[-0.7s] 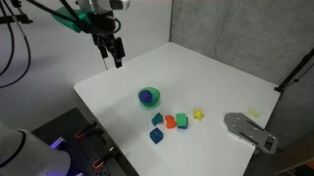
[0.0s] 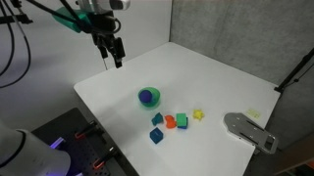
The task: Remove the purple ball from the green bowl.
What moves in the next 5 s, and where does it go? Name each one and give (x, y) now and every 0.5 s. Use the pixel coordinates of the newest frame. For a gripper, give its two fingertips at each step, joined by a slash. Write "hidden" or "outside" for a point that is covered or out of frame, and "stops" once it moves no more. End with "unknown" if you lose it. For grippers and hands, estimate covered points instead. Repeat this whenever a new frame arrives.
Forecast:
gripper: (118, 68)/(106, 59) (118, 68)/(106, 59) (128, 73)/(116, 64) (144, 79)/(131, 70) (150, 83)/(138, 76) (151, 86)/(140, 79) (150, 92)/(140, 85) (151, 96)/(141, 89) (151, 96)/(142, 89) (151, 98)/(141, 91) (151, 99)/(141, 92)

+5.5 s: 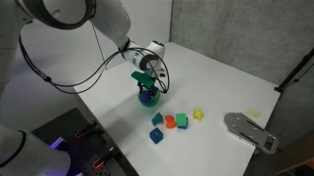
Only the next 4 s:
purple ball: (145, 97) (149, 95) (165, 90) (180, 107) (186, 108) (181, 107) (179, 106) (176, 106) (176, 106)
gripper: (149, 99)/(141, 93) (152, 97)/(145, 92) (168, 91)/(160, 84) (169, 88)/(160, 80) (165, 88)/(155, 80) (156, 86)/(147, 77) (149, 76)/(138, 68) (140, 59)/(128, 52) (134, 47)/(122, 40)

